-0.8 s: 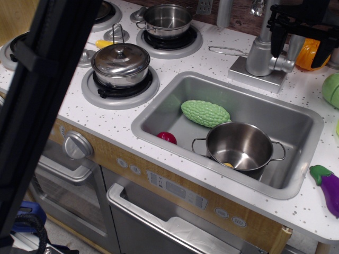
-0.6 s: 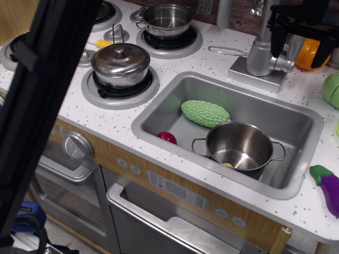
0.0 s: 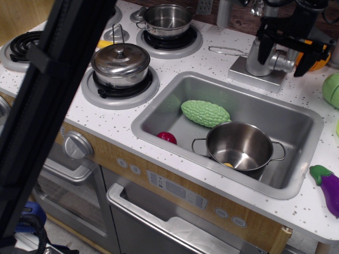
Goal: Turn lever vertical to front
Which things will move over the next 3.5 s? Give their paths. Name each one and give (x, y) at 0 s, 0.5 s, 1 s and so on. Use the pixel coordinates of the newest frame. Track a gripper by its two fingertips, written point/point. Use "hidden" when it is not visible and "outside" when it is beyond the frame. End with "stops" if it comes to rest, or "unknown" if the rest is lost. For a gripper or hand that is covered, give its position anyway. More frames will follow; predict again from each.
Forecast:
silver faucet lever: (292, 52) (292, 52) (292, 53) (291, 53) (291, 56) (289, 62) (287, 68) (285, 73)
black gripper: (262, 64)/(297, 76) (276, 41)/(309, 54) (279, 43)/(307, 54) (282, 45)/(305, 55) (282, 51)/(302, 60) (278, 64)/(298, 71) (273, 77)/(294, 83) (270, 87)/(291, 92)

